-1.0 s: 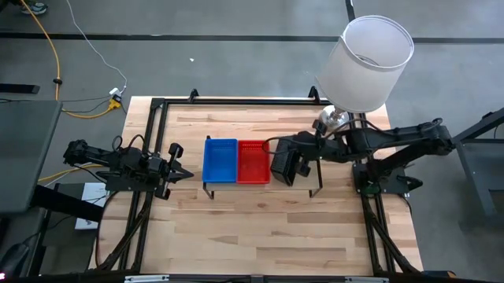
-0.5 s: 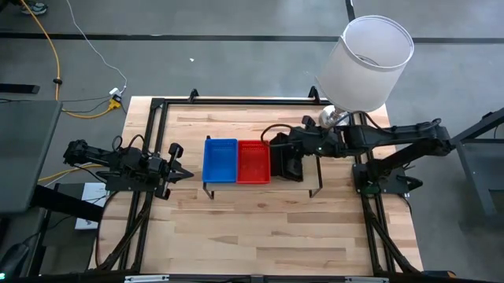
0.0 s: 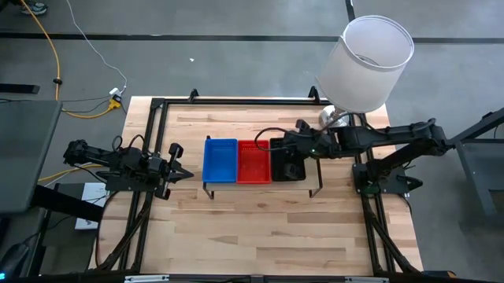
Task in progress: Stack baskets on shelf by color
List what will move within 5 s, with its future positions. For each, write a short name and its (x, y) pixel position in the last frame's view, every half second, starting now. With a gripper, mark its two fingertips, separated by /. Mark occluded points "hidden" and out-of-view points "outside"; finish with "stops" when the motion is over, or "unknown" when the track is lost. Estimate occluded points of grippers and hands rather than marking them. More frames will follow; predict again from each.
robot's right gripper: (275, 149)/(275, 149) (282, 151)/(282, 151) (296, 167)/(296, 167) (315, 167)/(315, 167) (321, 162)/(321, 162) (314, 164)/(314, 164) (313, 168)/(313, 168) (311, 165)/(311, 165) stops

